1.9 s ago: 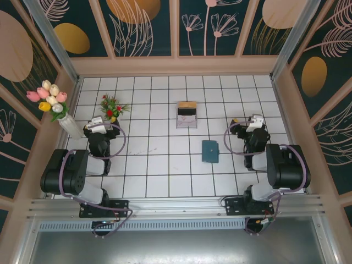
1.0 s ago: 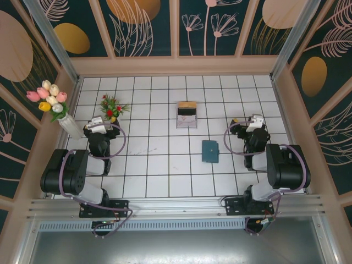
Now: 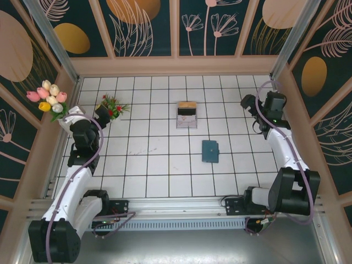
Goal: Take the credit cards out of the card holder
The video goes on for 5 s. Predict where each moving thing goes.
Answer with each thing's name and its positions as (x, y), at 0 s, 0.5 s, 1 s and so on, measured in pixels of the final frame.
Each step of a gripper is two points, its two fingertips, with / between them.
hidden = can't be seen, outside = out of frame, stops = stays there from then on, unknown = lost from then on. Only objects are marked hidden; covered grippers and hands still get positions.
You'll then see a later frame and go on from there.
blue card holder: (210, 151) (210, 151) (210, 151) (209, 151) (196, 149) (179, 148) stops
robot's left gripper: (81, 118)/(99, 107) (92, 121)/(109, 112) (92, 121)/(110, 113) (92, 121)/(110, 113) (97, 122)/(113, 114) (119, 132)/(130, 125) (134, 141)/(142, 134) (159, 141)/(165, 139) (166, 144)/(171, 143) (168, 147)/(171, 146) (171, 146)/(171, 146)
robot's right gripper: (246, 101)/(261, 112) (203, 133)/(218, 139) (205, 147)/(219, 151) (205, 150)/(219, 154) (194, 150)/(206, 152) (173, 149)/(185, 151) (175, 142)/(188, 145) (181, 135)/(193, 141) (176, 141)/(185, 145) (176, 140)/(185, 144) (180, 139)/(188, 143)

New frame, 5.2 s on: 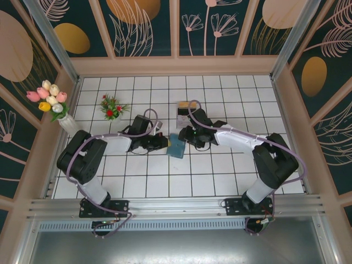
robot's left gripper: (169, 145)/(169, 145) (168, 144)/(168, 144) (168, 145)/(168, 145) (167, 146)/(167, 146) (166, 146)/(166, 146) (165, 146)/(165, 146) (156, 143)/(165, 141) (125, 135)/(141, 128) (126, 138)/(142, 130) (137, 142)/(152, 136) (153, 145)/(164, 142)
robot's right gripper: (181, 139)/(190, 142) (176, 140)/(181, 142) (173, 143)/(178, 145) (175, 144)/(176, 145) (182, 148)/(182, 148) (189, 145)/(192, 146) (181, 141)/(192, 144) (170, 143)/(181, 143) (182, 143)/(184, 143) (183, 133)/(183, 133) (182, 133)/(183, 133)

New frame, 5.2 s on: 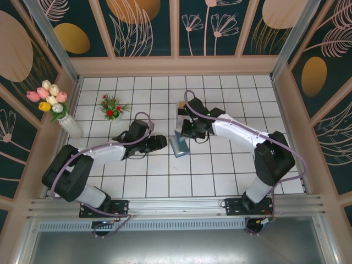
blue card holder: (180, 145) (188, 144) (193, 145) (192, 143) (191, 143) (190, 142) (189, 142) stops
robot's left gripper: (157, 146)/(166, 143) (164, 144)/(171, 141) (170, 141)/(178, 139) (178, 142)/(185, 140) (180, 142)/(190, 141) (181, 142)/(191, 140) (181, 139)/(186, 138) (178, 139)/(179, 139) (176, 142)/(176, 142) stops
robot's right gripper: (186, 134)/(186, 135) (207, 143)/(207, 143) (206, 143)/(206, 143) (201, 136)/(202, 136) (200, 135)/(200, 135) (199, 134)/(199, 135) (201, 134)/(201, 134) (201, 134)/(203, 135) (200, 135)/(208, 139) (194, 129)/(202, 132) (192, 138)/(197, 140)

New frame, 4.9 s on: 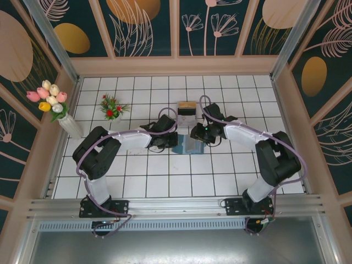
robot's left gripper: (175, 143)/(175, 143) (175, 144)/(176, 144) (175, 145)/(176, 145) (174, 145)/(174, 145) (174, 145)/(174, 145) (174, 145)/(174, 145) (175, 145)/(175, 145) (174, 144)/(175, 144) (166, 136)/(170, 135) (177, 137)/(177, 137) (179, 147)/(179, 147)
robot's right gripper: (192, 137)/(198, 139) (185, 137)/(189, 140) (181, 137)/(185, 140) (192, 135)/(198, 139) (193, 140)/(200, 144) (188, 140)/(195, 144) (180, 137)/(186, 141) (179, 140)/(184, 143) (179, 140)/(183, 143) (183, 141)/(185, 142) (186, 140)/(187, 141)

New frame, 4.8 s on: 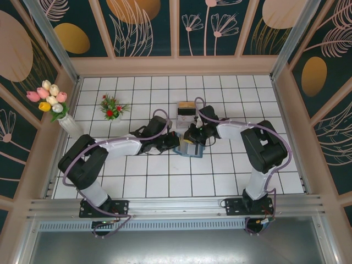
robot's left gripper: (179, 144)/(179, 144) (180, 146)/(180, 146) (181, 143)/(184, 142) (185, 141)/(188, 139) (185, 145)/(188, 144) (187, 146)/(188, 145) (187, 146)/(189, 145) (184, 145)/(186, 144) (183, 145)/(186, 144) (185, 146)/(187, 145) (184, 145)/(184, 145)
robot's right gripper: (184, 140)/(185, 140) (194, 137)/(198, 139) (201, 143)/(207, 146) stops

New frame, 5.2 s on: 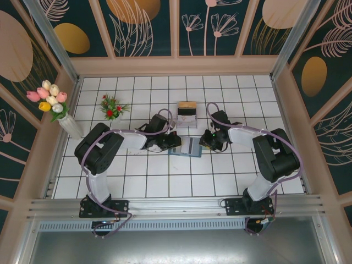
white credit card with black stripe: (188, 145) (184, 144) (181, 140) (183, 132) (185, 126) (186, 119) (186, 110) (186, 104) (186, 112) (186, 113) (186, 116)
robot's left gripper: (181, 144)/(182, 144) (179, 143)/(179, 143) (175, 140)/(175, 140) (178, 130)/(178, 130) (181, 126)/(181, 125) (180, 124)/(180, 124) (168, 125)/(175, 121) (140, 134)/(154, 127) (138, 139)/(153, 131) (141, 141)/(155, 133) (142, 141)/(156, 133)
robot's right gripper: (201, 145)/(205, 147) (200, 143)/(205, 146) (193, 128)/(198, 131) (189, 121)/(194, 127) (187, 123)/(191, 129) (188, 124)/(189, 126) (189, 118)/(189, 118) (185, 104)/(185, 104) (190, 113)/(190, 113) (191, 111)/(191, 111) (187, 117)/(187, 117)

